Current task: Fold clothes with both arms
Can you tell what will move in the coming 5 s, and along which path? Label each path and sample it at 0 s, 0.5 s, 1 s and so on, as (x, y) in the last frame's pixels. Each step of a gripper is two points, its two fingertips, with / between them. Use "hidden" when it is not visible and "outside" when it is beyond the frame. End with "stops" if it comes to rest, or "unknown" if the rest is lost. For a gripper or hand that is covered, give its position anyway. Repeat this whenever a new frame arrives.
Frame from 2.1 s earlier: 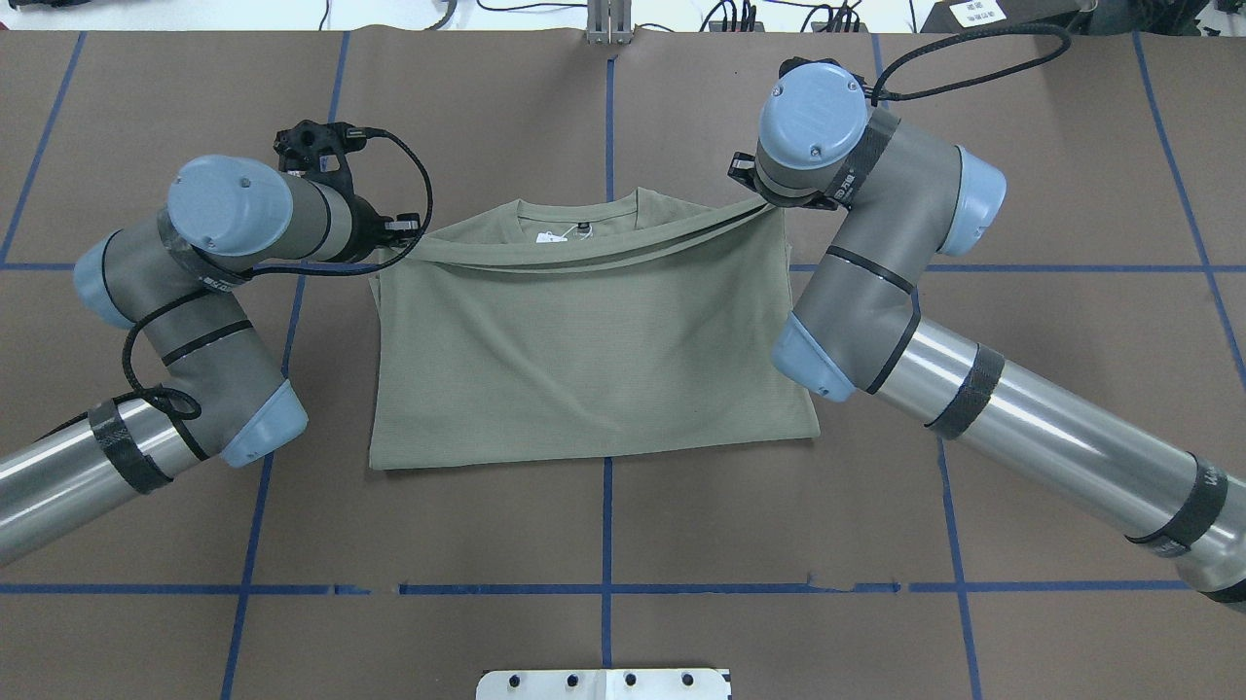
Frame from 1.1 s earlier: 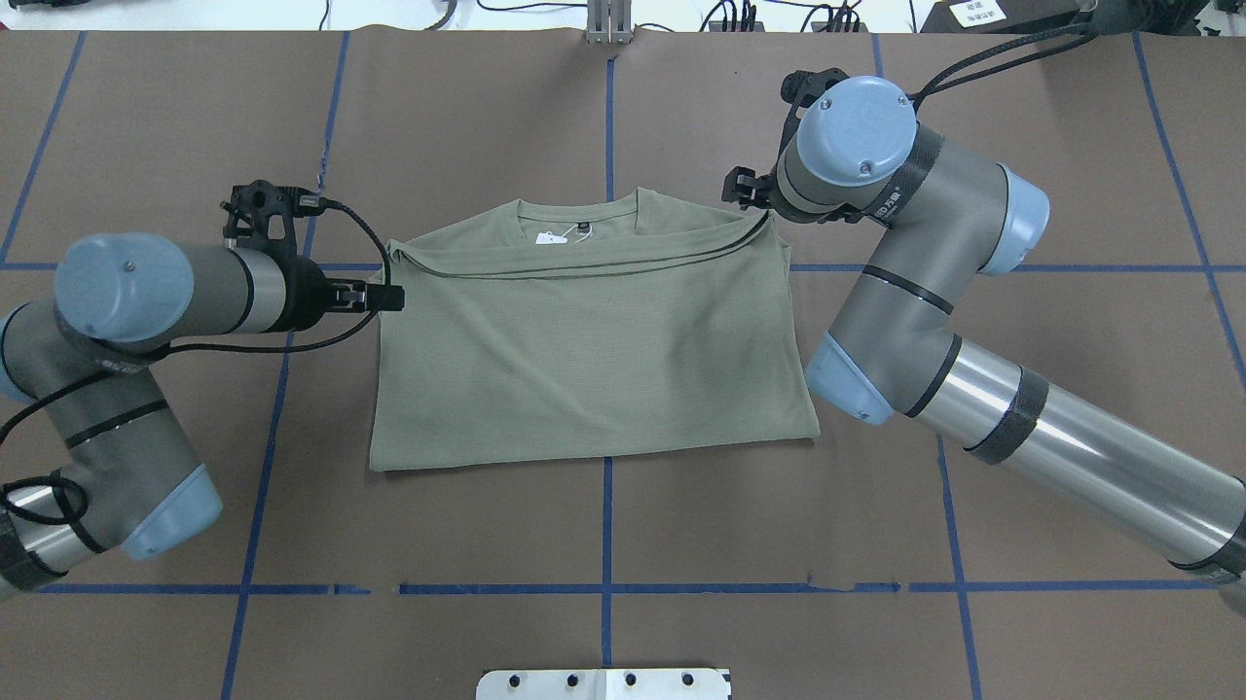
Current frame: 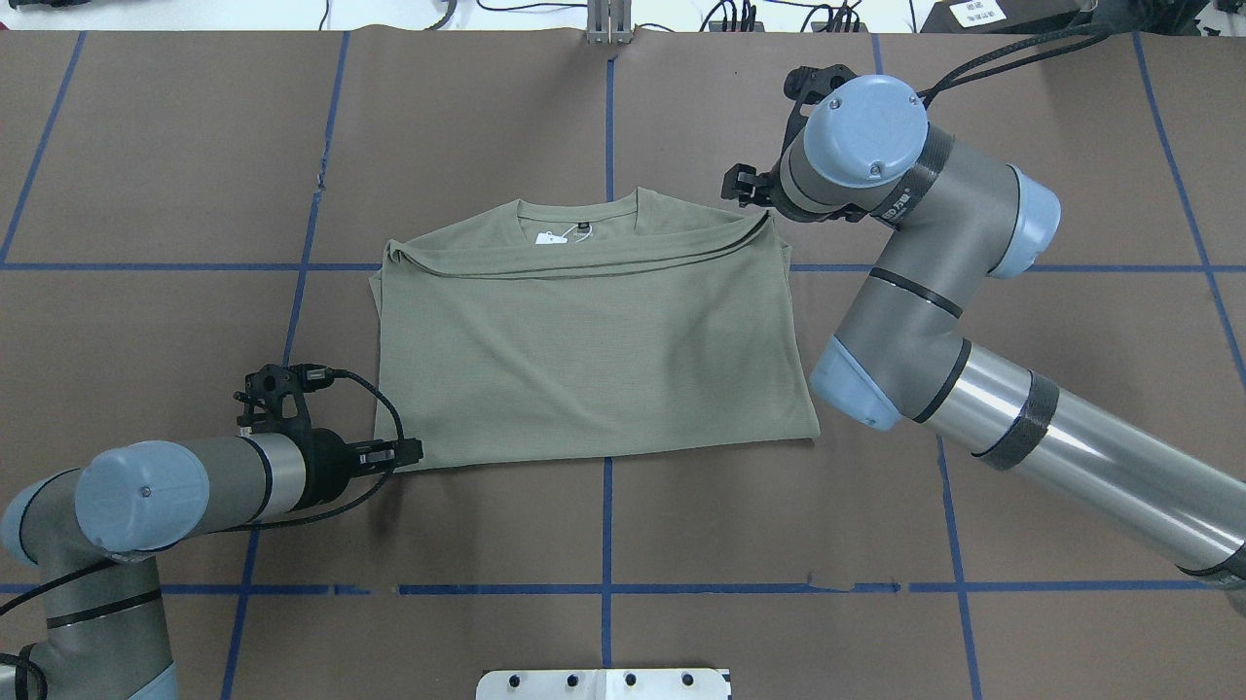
olive green shirt: (592, 334) (582, 335) (573, 336) (558, 319) (518, 273) (499, 257) stops
robot's left gripper: (385, 453)/(423, 448) (389, 454)/(404, 452) (360, 442)/(361, 442) (317, 304)/(319, 305) (327, 150)/(329, 151) (328, 99)/(352, 104) (312, 97)/(375, 112) (311, 101)/(374, 116) (309, 112)/(371, 126) stops
robot's right gripper: (746, 201)/(817, 214) (744, 203)/(815, 216) (743, 204)/(814, 217) (741, 207)/(812, 220) (740, 207)/(811, 220) (721, 207)/(792, 223) (631, 204)/(688, 230) (621, 251)/(662, 268) (636, 271)/(676, 286) (641, 279)/(667, 288) (647, 281)/(648, 282)

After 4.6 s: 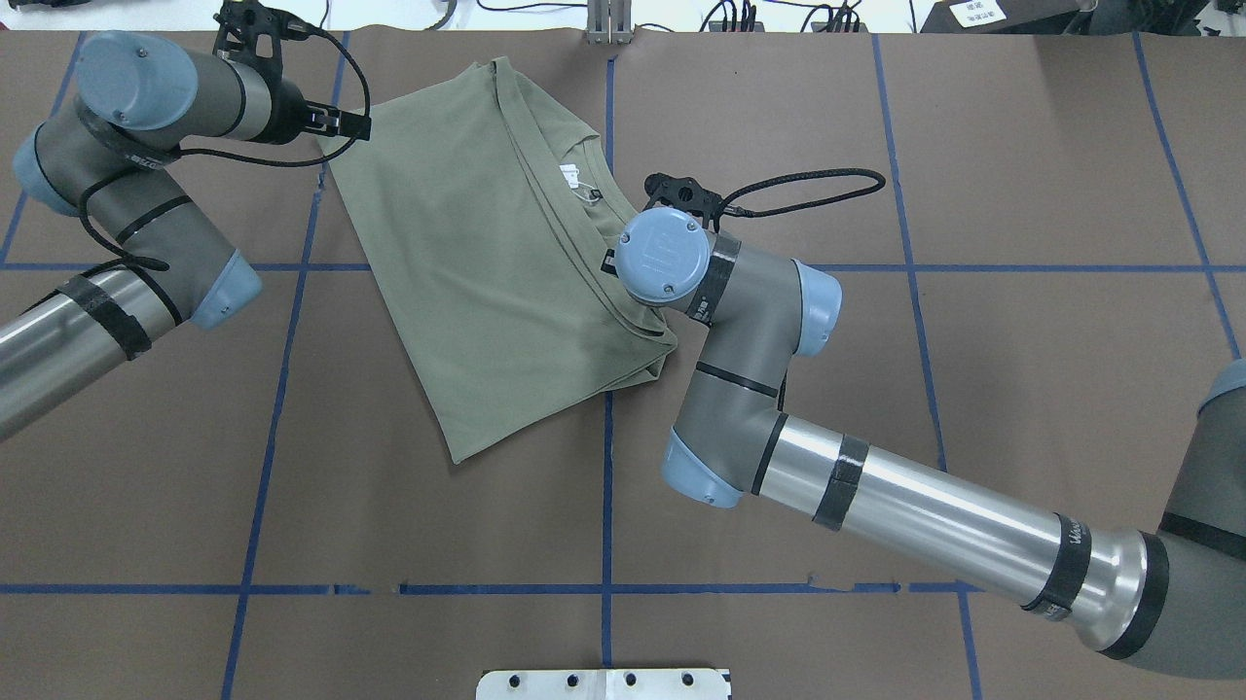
olive green shirt: (495, 255) (495, 255) (546, 308) (578, 339) (584, 346) (584, 346) (584, 346) (584, 346) (584, 346) (584, 346) (594, 349)
robot's left gripper: (307, 116)/(369, 130) (307, 116)/(369, 130) (308, 117)/(370, 131) (312, 115)/(374, 129) (316, 115)/(378, 130) (314, 122)/(376, 137) (318, 133)/(380, 146) (323, 138)/(385, 150) stops
robot's right gripper: (647, 282)/(659, 286) (647, 281)/(649, 282) (690, 384)/(692, 384) (718, 442)/(720, 443) (691, 437)/(732, 443) (647, 450)/(721, 438) (652, 483)/(704, 468) (658, 488)/(698, 475) (676, 482)/(681, 481) (687, 467)/(687, 467) (756, 481)/(756, 481)

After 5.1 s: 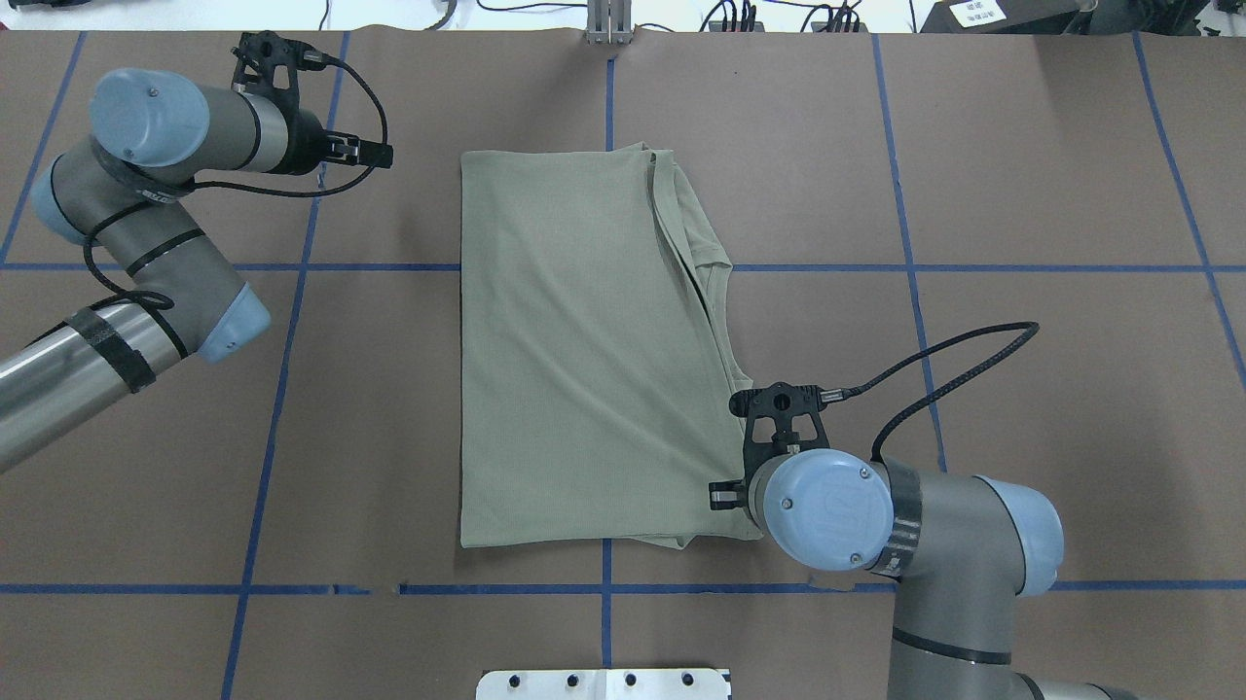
robot's left gripper: (331, 144)/(391, 157) (332, 144)/(392, 156) (336, 187)/(396, 193) (337, 362)/(395, 356) (382, 484)/(431, 458) (445, 518)/(494, 488) (459, 542)/(509, 513) (465, 546)/(510, 521) (479, 532)/(497, 522) (488, 526)/(490, 525) (490, 526)/(492, 524)
robot's right gripper: (757, 488)/(757, 488) (719, 505)/(758, 506) (668, 429)/(742, 441) (694, 411)/(760, 435) (708, 402)/(772, 428) (709, 402)/(772, 428) (708, 403)/(772, 430) (708, 403)/(771, 430) (712, 401)/(772, 433) (690, 434)/(750, 473) (669, 484)/(728, 524)

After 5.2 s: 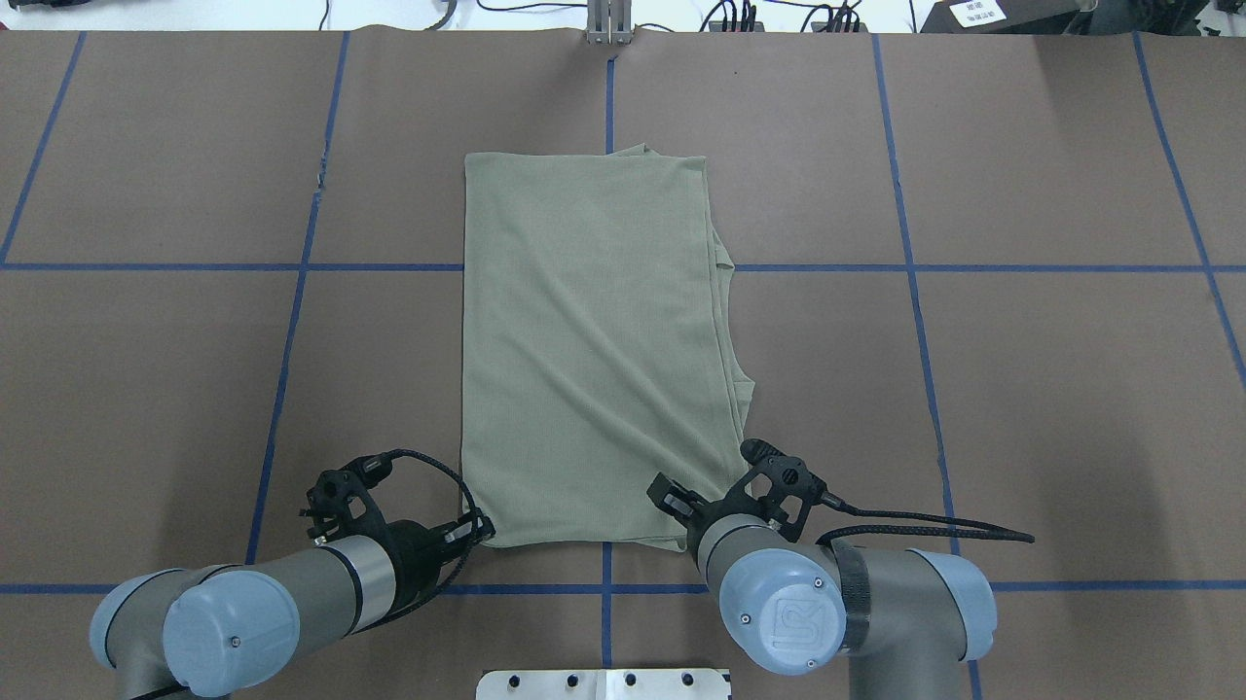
olive green shirt: (600, 350) (600, 350) (600, 350) (601, 362) (597, 423) (594, 409) (595, 390) (597, 380) (596, 374) stops
robot's left gripper: (490, 526)/(492, 525) (489, 526)/(491, 524) (491, 526)/(493, 524) (492, 531)/(494, 530) (467, 575)/(470, 573) (496, 486)/(499, 485) (482, 373)/(485, 372) (480, 319)/(482, 318) (471, 292)/(473, 291) (447, 286)/(482, 282) (403, 258)/(472, 262)
robot's right gripper: (671, 489)/(730, 529) (665, 488)/(716, 524) (675, 495)/(683, 501) (676, 484)/(681, 488) (704, 514)/(710, 518) (683, 449)/(688, 453) (678, 380)/(683, 383) (661, 338)/(666, 341) (655, 306)/(660, 309) (656, 281)/(687, 295) (619, 294)/(687, 320)

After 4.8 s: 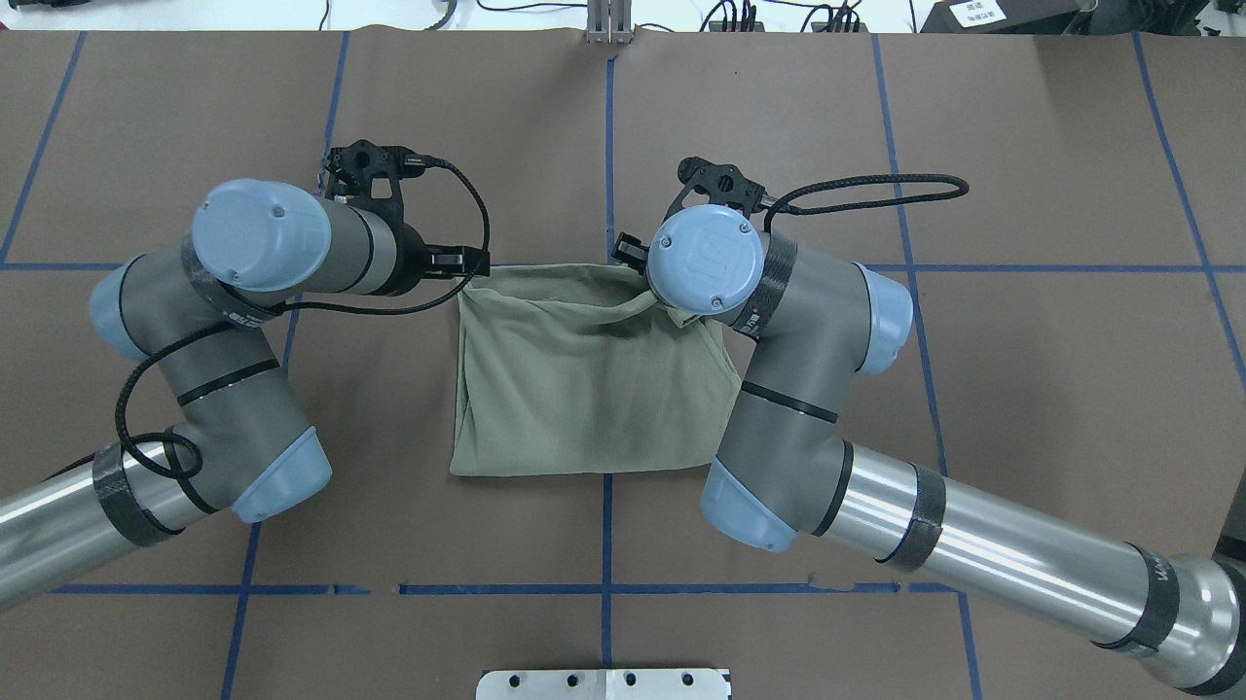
robot's left gripper: (414, 267)/(479, 268) (401, 257)/(470, 260) (401, 256)/(471, 260) (402, 256)/(472, 259) (405, 260)/(474, 264) (430, 303)/(497, 308) (460, 310)/(526, 313) (436, 254)/(501, 251) (401, 202)/(465, 202) (338, 172)/(411, 184) (112, 114)/(192, 150)
robot's right gripper: (641, 268)/(699, 293) (602, 342)/(671, 362) (624, 338)/(691, 352) (674, 254)/(738, 265) (719, 194)/(784, 201) (691, 188)/(760, 196) (690, 188)/(758, 196) (695, 191)/(763, 199) (702, 197)/(770, 205) (767, 174)/(837, 173) (982, 123)/(1056, 106)

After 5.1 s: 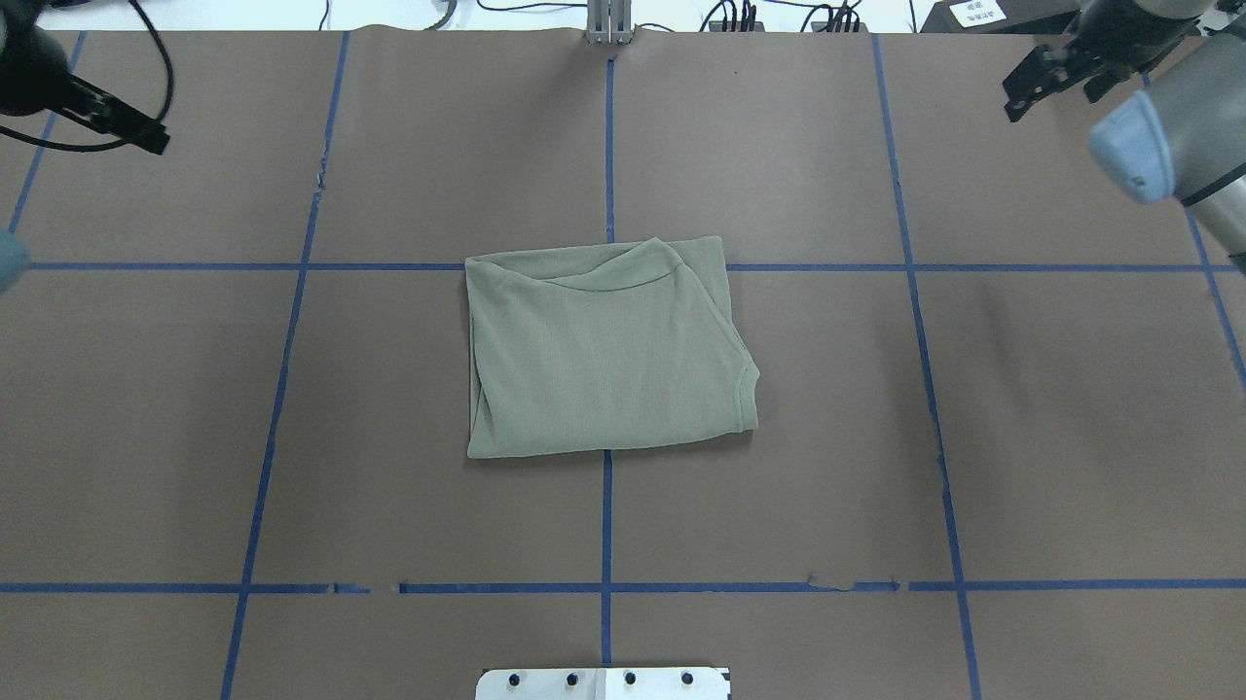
robot's left gripper: (75, 107)/(155, 145) outside outside outside outside outside outside stops
robot's right gripper: (1014, 117)/(1088, 98) (1240, 159)/outside outside outside stops

